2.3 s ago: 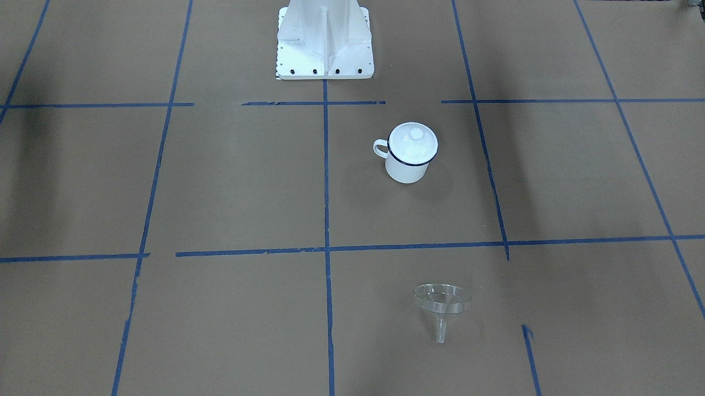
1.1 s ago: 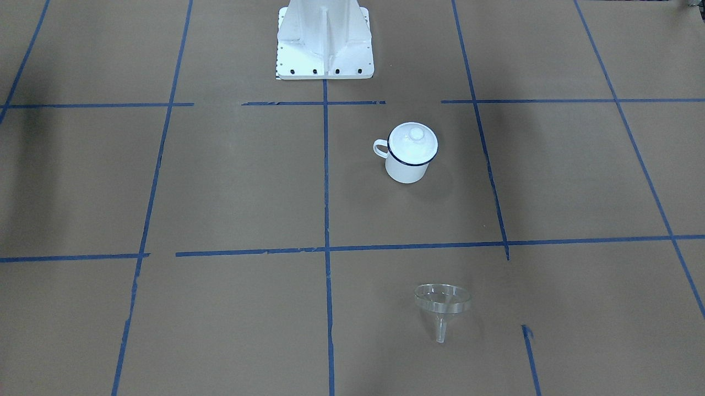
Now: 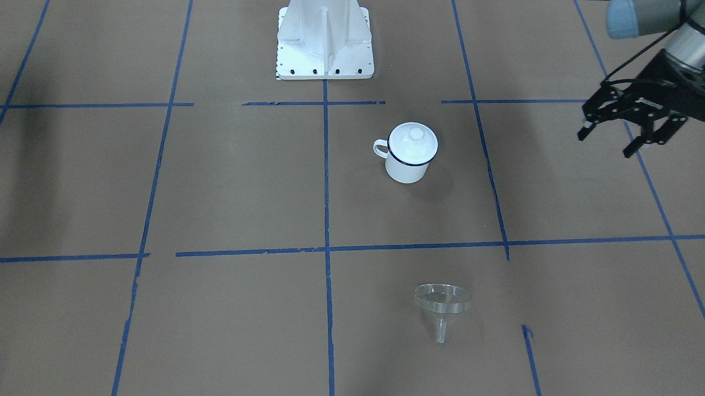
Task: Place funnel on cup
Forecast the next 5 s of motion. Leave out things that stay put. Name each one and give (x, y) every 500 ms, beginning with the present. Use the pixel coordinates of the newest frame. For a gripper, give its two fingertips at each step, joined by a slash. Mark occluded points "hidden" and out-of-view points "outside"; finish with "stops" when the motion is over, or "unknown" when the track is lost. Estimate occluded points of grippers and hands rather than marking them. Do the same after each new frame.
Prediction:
white round lid with knob: (413, 142) (413, 142) (413, 142) (413, 142) (413, 142) (413, 142) (413, 142) (417, 142) (439, 143) (462, 145) (473, 147)
robot's left gripper: (623, 156)/(579, 140) (494, 142)/(455, 134) (435, 121)/(395, 123) (438, 133)/(400, 138) (436, 135)/(400, 140) (434, 135)/(399, 139) (430, 136)/(401, 140) (423, 136)/(408, 137) (463, 115)/(446, 115) (491, 127)/(476, 126) (483, 146)/(470, 146)

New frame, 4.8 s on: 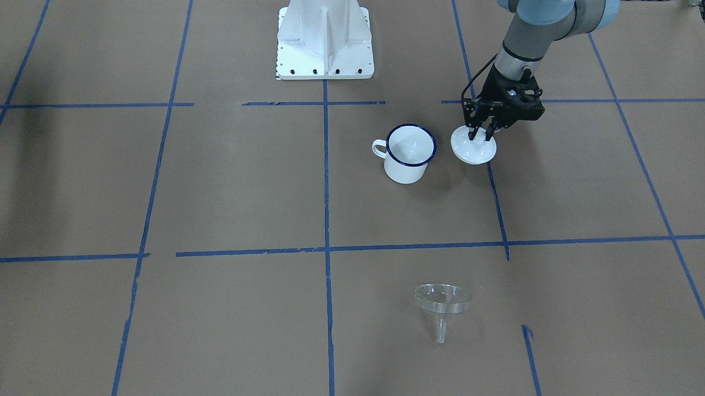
clear funnel: (442, 306) (442, 306) (442, 306) (442, 306) (442, 306) (442, 306) (442, 306) (442, 306) (439, 303) (431, 296) (422, 224)
robot's left gripper: (486, 141)/(472, 140) (481, 147)/(468, 147) (480, 149)/(467, 148) (487, 147)/(459, 145) (487, 150)/(452, 150) (462, 200)/(440, 214) (446, 271)/(441, 292) (445, 296)/(444, 316) (450, 314)/(450, 318) (439, 310)/(439, 311) (402, 238)/(402, 238)

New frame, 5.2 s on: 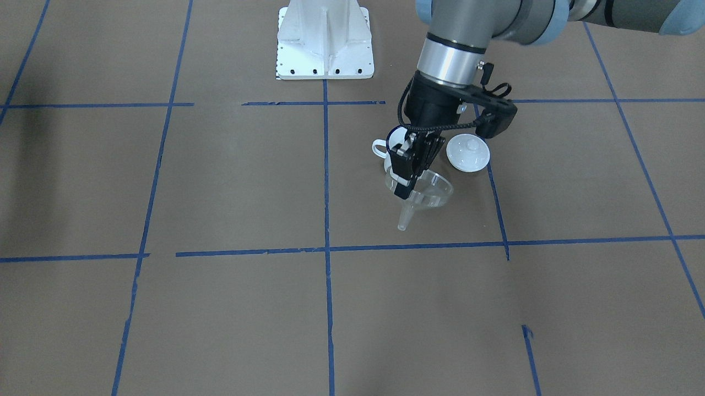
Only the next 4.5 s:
clear funnel: (420, 192) (418, 169) (416, 145) (414, 138) (412, 145) stops
robot's left gripper: (404, 200)/(403, 201) (413, 136)/(411, 136) (398, 133)/(396, 133) (391, 146)/(389, 146) (393, 150)/(390, 150) (404, 146)/(386, 149) (469, 144)/(426, 140) (626, 166)/(579, 150) outside/(703, 137) outside

